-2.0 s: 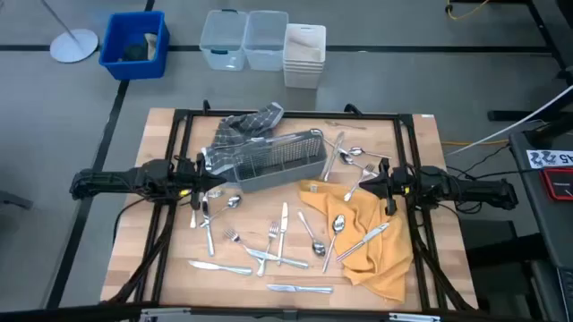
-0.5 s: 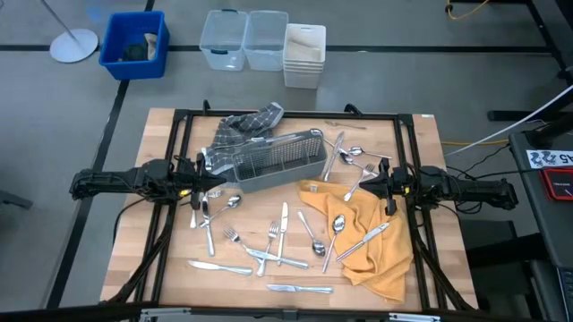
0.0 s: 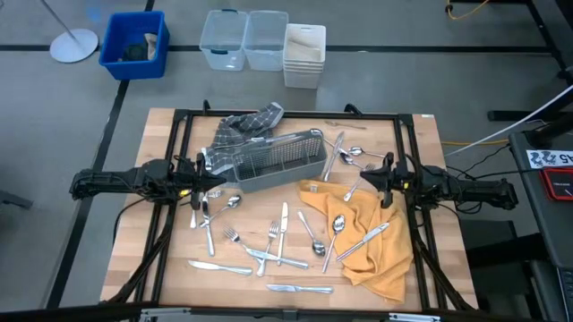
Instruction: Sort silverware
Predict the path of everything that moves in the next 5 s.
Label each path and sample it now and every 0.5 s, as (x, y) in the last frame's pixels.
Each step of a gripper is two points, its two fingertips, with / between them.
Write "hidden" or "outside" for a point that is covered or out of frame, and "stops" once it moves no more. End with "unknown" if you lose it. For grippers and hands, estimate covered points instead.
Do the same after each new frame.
silver spoon: (368, 153) (368, 153) (368, 153) (368, 153) (368, 153) (366, 151) (365, 149) (364, 146) (359, 135) (354, 125) (335, 131)
robot's right gripper: (360, 174)/(360, 172) (363, 157)/(364, 156) (364, 149)/(367, 146) (369, 145)/(374, 140) (368, 149)/(371, 144) (363, 153)/(366, 148) (360, 153)/(363, 148) (360, 144)/(361, 143) (362, 131)/(362, 131) (349, 112)/(349, 112) (329, 117)/(329, 117)

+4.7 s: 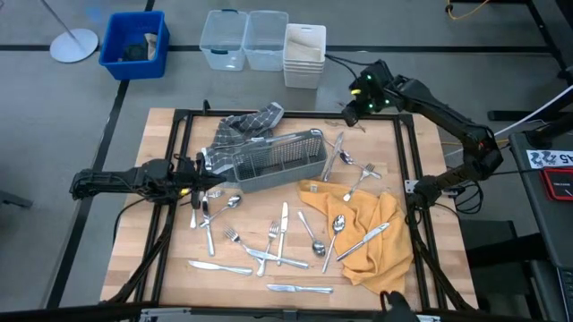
silver spoon: (352, 122) (323, 137) (295, 152) (289, 157) (286, 161) stops
robot's left gripper: (226, 179)/(226, 179) (222, 174)/(222, 174) (221, 177)/(221, 177) (221, 177)/(221, 177) (221, 177)/(221, 177) (222, 184)/(222, 184) (225, 203)/(225, 203) (203, 238)/(203, 238) (207, 233)/(208, 233) (203, 231)/(208, 231) (207, 228)/(212, 229)
robot's right gripper: (343, 112)/(343, 112) (313, 124)/(313, 124) (291, 148)/(291, 148) (285, 158)/(285, 158) (285, 158)/(285, 157) (285, 160)/(287, 156) (285, 160)/(287, 155) (284, 161)/(286, 157) (283, 165)/(285, 160) stops

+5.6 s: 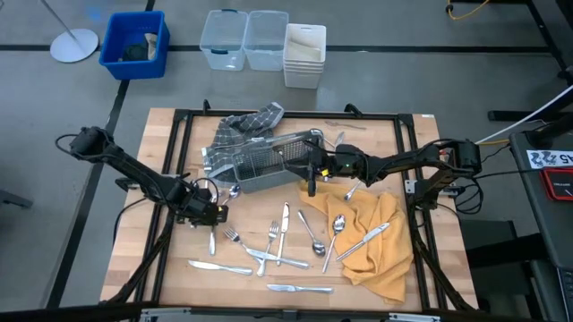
silver table knife: (213, 226) (213, 226) (212, 226) (212, 226) (211, 226) (203, 225) stops
robot's left gripper: (210, 223)/(215, 223) (208, 224)/(211, 224) (209, 224)/(211, 224) (212, 224)/(216, 226) (209, 224)/(211, 225) (197, 222)/(199, 223) (198, 222)/(200, 223) stops

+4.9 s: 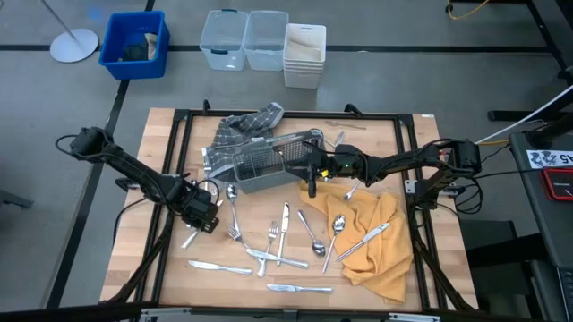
silver table knife: (202, 224) (202, 224) (202, 224) (202, 224) (201, 224) (201, 223) (203, 221) (206, 220) (210, 215) (213, 210) (214, 208)
robot's left gripper: (200, 225)/(201, 225) (200, 224)/(204, 227) (200, 222)/(204, 225) (198, 220)/(202, 222) (201, 220)/(203, 221) (202, 220)/(204, 221) (205, 219)/(207, 220) (207, 219)/(209, 219) (213, 211)/(214, 212) (214, 208)/(216, 209) (215, 207)/(217, 207)
robot's right gripper: (285, 170)/(286, 164) (285, 169)/(286, 164) (285, 169)/(286, 164) (285, 169)/(286, 164) (285, 169)/(286, 164) (285, 169)/(286, 164) (285, 169)/(286, 164) (286, 169)/(286, 164) (286, 168)/(287, 162) (285, 181)/(285, 176) (263, 196)/(264, 191)

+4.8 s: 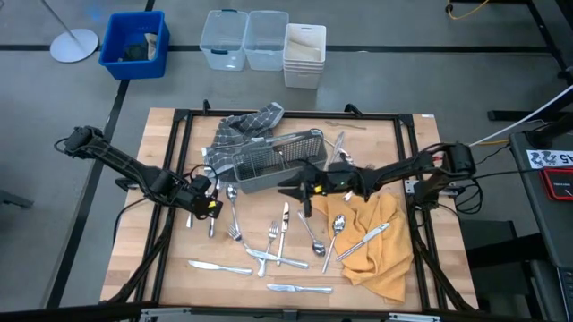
silver table knife: (214, 208) (215, 207) (217, 206) (218, 206) (219, 207) (221, 212) (225, 219) (229, 227) stops
robot's left gripper: (214, 208)/(216, 208) (217, 206)/(219, 207) (218, 205)/(220, 207) (220, 206)/(221, 207) (220, 206)/(221, 208) (222, 208)/(224, 209) (223, 210)/(225, 211) (224, 210)/(225, 211) (225, 223)/(226, 225) (226, 232)/(226, 235) (227, 232)/(227, 234)
robot's right gripper: (276, 190)/(276, 185) (247, 203)/(248, 198) (234, 201)/(236, 196) (236, 202)/(239, 198) (236, 204)/(239, 200) (223, 205)/(225, 202) (227, 203)/(230, 200) (229, 212)/(231, 208) (234, 234)/(235, 230) (239, 239)/(240, 234) (239, 238)/(240, 233)

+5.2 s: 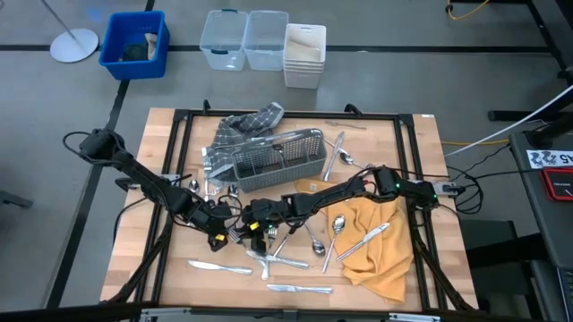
silver fork: (246, 248) (247, 246) (244, 239) (238, 229) (229, 212) (224, 191) (231, 170) (242, 162) (255, 163) (258, 164) (261, 165)
robot's left gripper: (227, 232)/(228, 234) (229, 233)/(229, 233) (223, 227)/(223, 227) (214, 216)/(214, 216) (211, 200)/(211, 200) (219, 178)/(219, 178) (230, 143)/(230, 143) (241, 139)/(241, 139) (249, 146)/(251, 151) (235, 188)/(237, 193) (230, 212)/(231, 217)
robot's right gripper: (239, 238)/(239, 233) (240, 237)/(240, 232) (247, 233)/(247, 228) (261, 230)/(260, 224) (274, 220)/(274, 214) (292, 205)/(293, 199) (306, 199)/(306, 193) (307, 199)/(307, 193) (307, 199)/(307, 193) (305, 201)/(305, 195) (304, 209)/(304, 203)

